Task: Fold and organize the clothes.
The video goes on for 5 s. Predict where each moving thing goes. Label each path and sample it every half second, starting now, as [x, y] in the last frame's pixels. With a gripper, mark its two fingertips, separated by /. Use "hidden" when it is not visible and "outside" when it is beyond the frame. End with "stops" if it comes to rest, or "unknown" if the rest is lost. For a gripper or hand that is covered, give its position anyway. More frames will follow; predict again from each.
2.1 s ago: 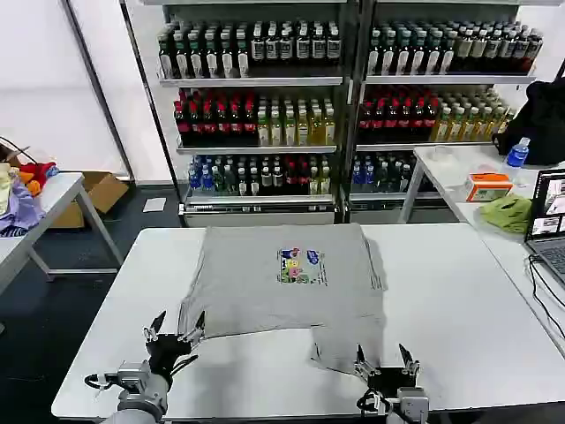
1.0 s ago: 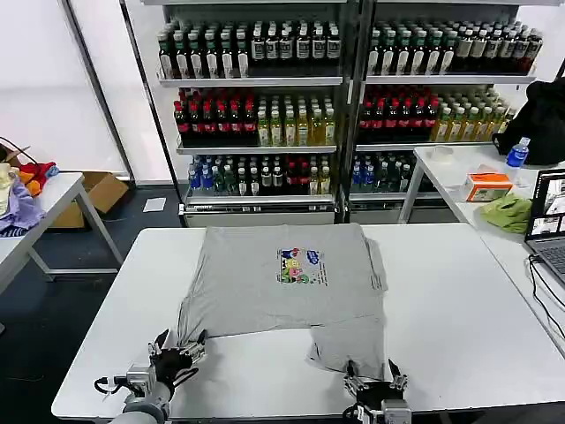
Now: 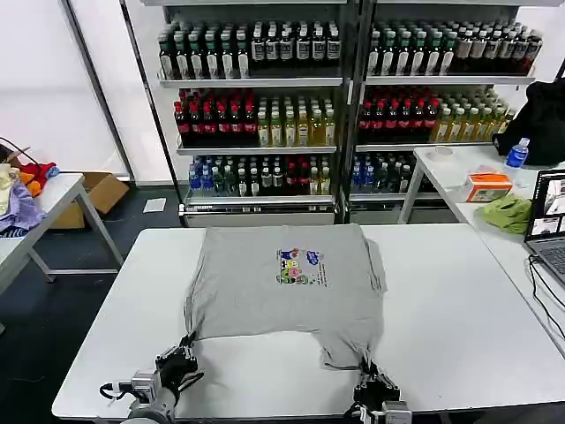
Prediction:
gray printed shirt: [290, 286] [289, 280] [289, 268] [288, 263] stops
robot's left gripper: [196, 334]/[196, 334] [196, 310]/[197, 310] [203, 288]/[204, 288] [208, 269]/[209, 269] [212, 259]/[213, 259] [199, 254]/[225, 253] [194, 258]/[220, 257] [188, 264]/[215, 264] [191, 269]/[219, 269] [203, 274]/[205, 274] [207, 281]/[207, 281]
robot's right gripper: [366, 354]/[366, 354] [379, 315]/[379, 315] [383, 278]/[383, 278] [367, 255]/[367, 255] [356, 238]/[356, 238] [337, 240]/[364, 236] [338, 238]/[366, 238] [352, 246]/[380, 246] [366, 266]/[395, 267] [374, 276]/[384, 276] [382, 289]/[382, 289]

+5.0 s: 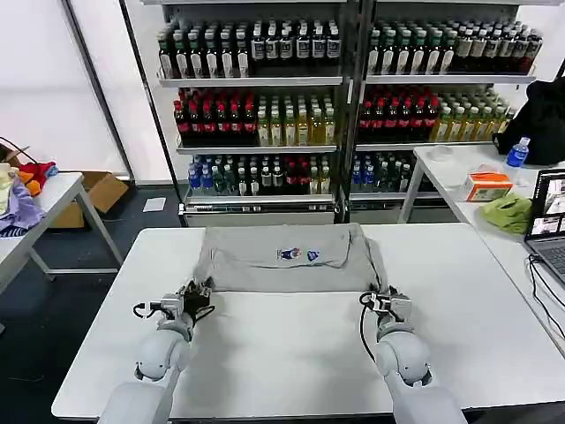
gray printed shirt: [288, 259] [290, 263] [290, 269] [292, 295] [296, 322] [296, 329] stops
robot's left gripper: [207, 281]/[207, 281] [203, 288]/[203, 288] [196, 293]/[196, 293] [185, 325]/[185, 325] [169, 365]/[205, 367] [178, 359]/[215, 361] [183, 307]/[219, 314] [196, 272]/[225, 280] [201, 262]/[227, 268] [200, 265]/[225, 270] [194, 269]/[220, 273]
robot's right gripper: [382, 289]/[382, 289] [383, 295]/[383, 295] [391, 288]/[391, 288] [401, 331]/[401, 331] [393, 367]/[430, 369] [403, 344]/[442, 347] [392, 287]/[427, 286] [360, 251]/[389, 246] [353, 241]/[379, 234] [346, 238]/[371, 233] [337, 241]/[361, 238]

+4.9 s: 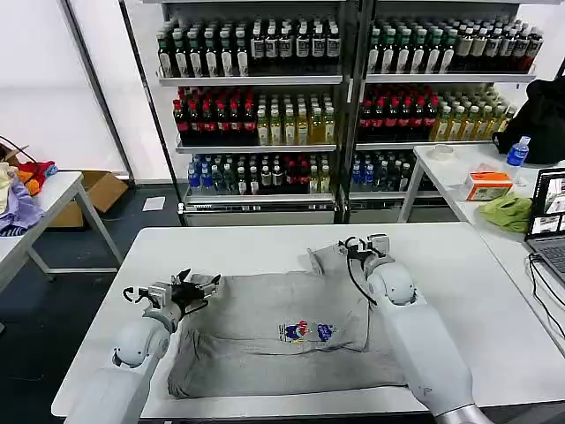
gray printed shirt: [296, 329] [296, 329] [296, 329] [296, 329] [296, 325] [296, 322] [294, 332] [292, 343] [292, 346] stops
robot's left gripper: [195, 269]/[221, 273] [196, 273]/[217, 276] [209, 282]/[210, 282] [216, 280]/[216, 280] [207, 268]/[207, 268] [203, 271]/[204, 271] [200, 288]/[201, 288] [201, 307]/[201, 307] [203, 315]/[203, 315] [189, 313]/[218, 322] [183, 314]/[213, 323]
robot's right gripper: [338, 239]/[363, 236] [333, 249]/[357, 246] [341, 255]/[341, 255] [348, 255]/[348, 255] [353, 240]/[353, 240] [359, 240]/[359, 240] [371, 273]/[371, 273] [385, 304]/[385, 304] [386, 321]/[386, 321] [369, 335]/[401, 335] [373, 335]/[405, 334]

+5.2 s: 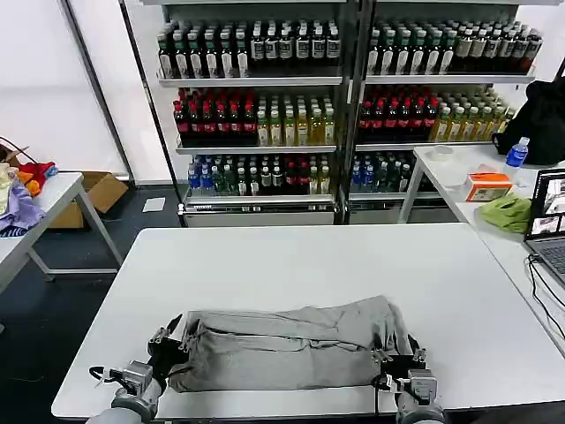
gray printed shirt: [292, 348] [292, 348] [293, 348] [293, 348] [263, 345] [214, 340] [164, 335] [170, 334] [189, 334] [207, 335] [209, 335]
robot's left gripper: [177, 314]/[208, 323] [177, 318]/[208, 321] [180, 319]/[210, 319] [196, 329]/[202, 329] [199, 330]/[199, 330] [144, 315]/[144, 315] [65, 292]/[65, 292] [103, 297]/[103, 297] [191, 303]/[191, 303] [236, 308]/[236, 308] [243, 310]/[272, 319]
robot's right gripper: [373, 331]/[406, 330] [375, 307]/[410, 306] [371, 300]/[405, 297] [371, 297]/[405, 295] [372, 294]/[406, 291] [369, 289]/[403, 287] [373, 291]/[407, 290] [377, 295]/[413, 294] [383, 297]/[420, 296] [383, 304]/[421, 304] [380, 306]/[417, 305]

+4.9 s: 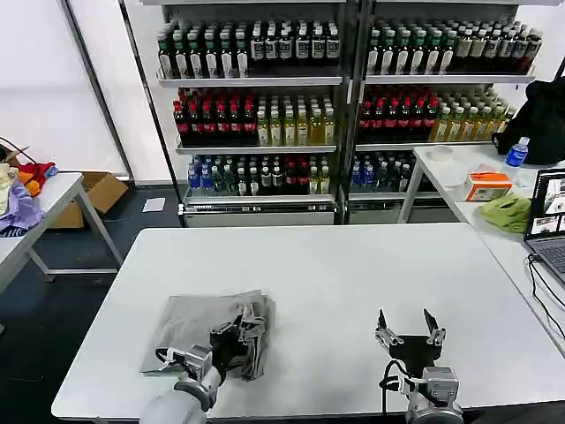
gray printed shirt: [209, 335] [209, 337] [209, 337] [209, 337] [209, 337] [204, 336] [200, 335] [174, 330] [92, 311] [132, 306] [206, 329]
robot's left gripper: [238, 309]/[267, 319] [262, 316]/[291, 319] [214, 293]/[242, 290] [154, 300]/[185, 301] [150, 311]/[181, 312] [176, 323]/[176, 323] [178, 327]/[179, 327] [149, 315]/[149, 315] [40, 283]/[40, 283] [156, 297]/[156, 297] [237, 309]/[268, 319]
robot's right gripper: [381, 306]/[419, 305] [379, 304]/[416, 302] [373, 300]/[409, 298] [370, 302]/[406, 299] [369, 302]/[404, 300] [369, 305]/[404, 303] [369, 302]/[405, 299] [367, 298]/[402, 295] [364, 296]/[398, 293] [377, 301]/[413, 299] [381, 309]/[418, 308]

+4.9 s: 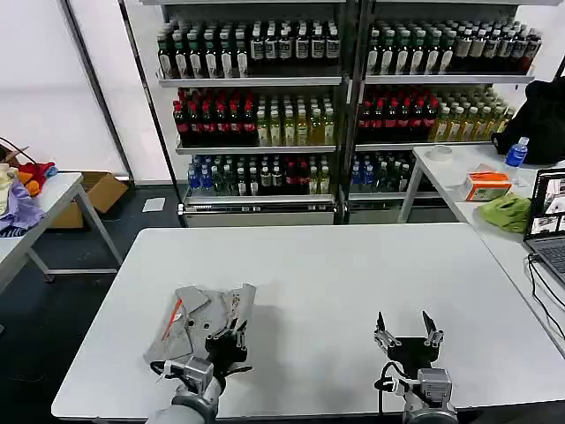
gray printed shirt: [200, 329] [229, 330] [229, 330] [229, 330] [229, 330] [229, 330] [242, 328] [278, 323] [312, 316] stops
robot's left gripper: [230, 312]/[261, 321] [254, 295]/[285, 302] [197, 279]/[230, 280] [151, 284]/[185, 283] [142, 290]/[177, 287] [144, 296]/[178, 293] [143, 297]/[177, 293] [149, 295]/[183, 291] [154, 297]/[188, 293] [158, 302]/[192, 298] [160, 304]/[193, 300]
robot's right gripper: [381, 308]/[418, 307] [376, 309]/[412, 308] [332, 302]/[364, 303] [283, 312]/[312, 310] [271, 319]/[291, 317] [278, 320]/[278, 320] [286, 313]/[286, 313] [329, 305]/[329, 305] [350, 298]/[379, 296] [348, 302]/[379, 297] [337, 322]/[367, 319]

